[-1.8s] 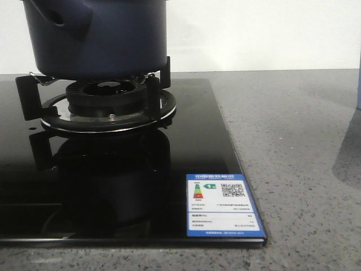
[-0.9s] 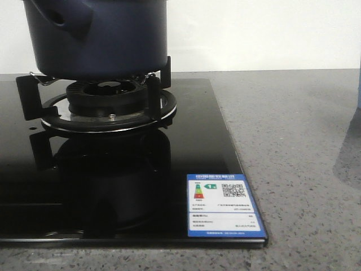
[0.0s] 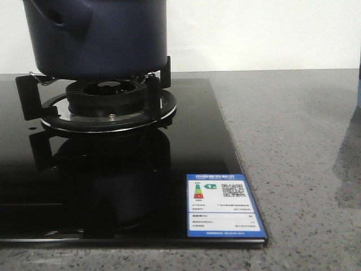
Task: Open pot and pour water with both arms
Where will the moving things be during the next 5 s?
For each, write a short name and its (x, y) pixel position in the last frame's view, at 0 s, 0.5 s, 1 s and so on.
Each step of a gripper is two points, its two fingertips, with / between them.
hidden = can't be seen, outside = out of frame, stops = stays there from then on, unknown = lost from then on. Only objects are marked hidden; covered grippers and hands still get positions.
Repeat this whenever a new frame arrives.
light blue ribbed cup: (359, 82) (360, 82) (333, 42) hidden hidden hidden hidden hidden hidden hidden hidden
right black gripper: (359, 73)/(360, 56) (359, 78)/(360, 58) (317, 37)/(325, 24) outside outside outside outside outside outside outside outside

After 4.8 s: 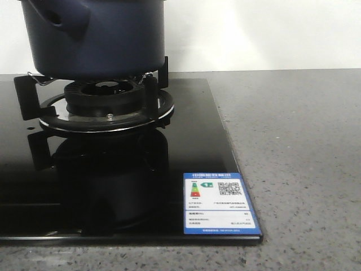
light blue ribbed cup: hidden hidden hidden (343, 52) (337, 63) (336, 66) stops
right black gripper: outside outside outside (324, 59)/(335, 44) (316, 73)/(326, 57) (312, 71)/(327, 54) outside outside outside outside outside

